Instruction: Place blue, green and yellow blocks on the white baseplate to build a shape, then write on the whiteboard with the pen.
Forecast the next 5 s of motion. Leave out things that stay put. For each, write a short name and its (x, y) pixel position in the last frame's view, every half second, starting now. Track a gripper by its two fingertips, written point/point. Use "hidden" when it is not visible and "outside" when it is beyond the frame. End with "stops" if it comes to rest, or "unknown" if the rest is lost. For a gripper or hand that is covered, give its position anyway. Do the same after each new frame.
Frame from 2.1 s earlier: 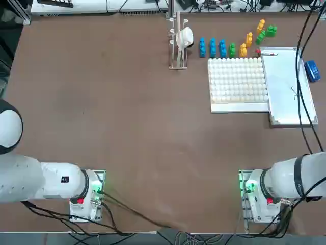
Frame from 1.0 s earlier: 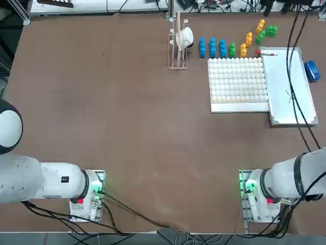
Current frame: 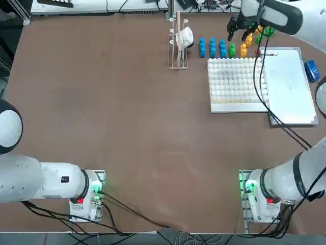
blue block: (212, 48) (212, 48) (212, 48) (212, 48) (212, 48) (212, 48) (212, 48) (212, 48) (212, 48) (214, 45) (221, 35)
right gripper: (229, 40)/(243, 40) (222, 43)/(235, 44) (218, 42)/(230, 43) (213, 41)/(226, 42) (211, 41)/(223, 42) (210, 42)/(221, 43) (209, 44)/(220, 45) (209, 46)/(219, 47) (209, 46)/(218, 47) (211, 43)/(218, 43) (217, 32)/(224, 32)

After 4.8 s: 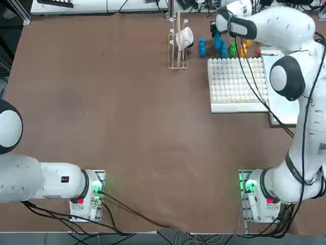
blue block: (217, 39) (225, 31) (232, 36) (238, 51) (244, 64) (245, 68) (243, 69) (241, 76) (244, 86) (245, 90) (244, 92)
right gripper: (213, 37)/(221, 37) (220, 28)/(228, 28) (227, 34)/(234, 32) (235, 49)/(239, 50) (241, 62)/(244, 66) (244, 64)/(244, 70) (243, 65)/(243, 72) (241, 71)/(242, 79) (243, 81)/(243, 90) (244, 85)/(245, 94) (242, 87)/(243, 96)

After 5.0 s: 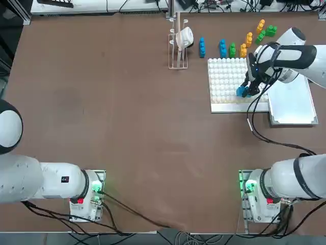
blue block: (244, 92) (242, 94) (241, 95) (241, 95) (240, 95) stops
right gripper: (242, 87)/(243, 96) (241, 88)/(242, 98) (239, 90)/(241, 99) (239, 90)/(240, 99) (238, 91)/(239, 100) stops

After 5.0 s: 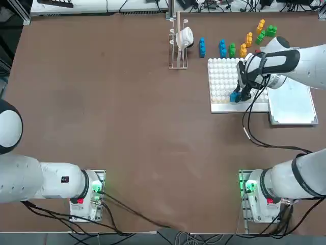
right gripper: (236, 92)/(237, 101) (235, 91)/(237, 101) (234, 87)/(237, 101) (235, 79)/(237, 94) (238, 69)/(238, 85) (242, 59)/(238, 72) (239, 52)/(236, 61) (237, 51)/(250, 52) (237, 48)/(248, 48) (234, 44)/(246, 43) (232, 43)/(244, 42)

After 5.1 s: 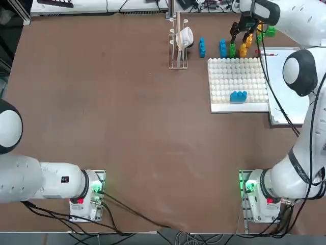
green block: (232, 51) (232, 51) (232, 51) (232, 51) (232, 51) (232, 51) (232, 51) (233, 51) (235, 52) (237, 52) (238, 57)
right gripper: (232, 43)/(244, 42) (229, 50)/(241, 48) (229, 51)/(240, 50) (229, 50)/(240, 48) (228, 51)/(239, 50) (228, 51)/(238, 49) (228, 50)/(237, 49) (230, 50)/(236, 49) (232, 51)/(239, 49) (234, 51)/(241, 50) (235, 55)/(242, 54)

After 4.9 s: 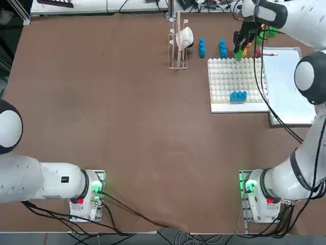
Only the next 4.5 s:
green block: (238, 53) (235, 68) (233, 78) (234, 82) (233, 85) (233, 85) stops
right gripper: (236, 52)/(242, 50) (232, 67)/(239, 66) (231, 76)/(237, 77) (231, 80)/(238, 81) (231, 83)/(237, 83) (230, 83)/(237, 84) (230, 84)/(237, 84) stops

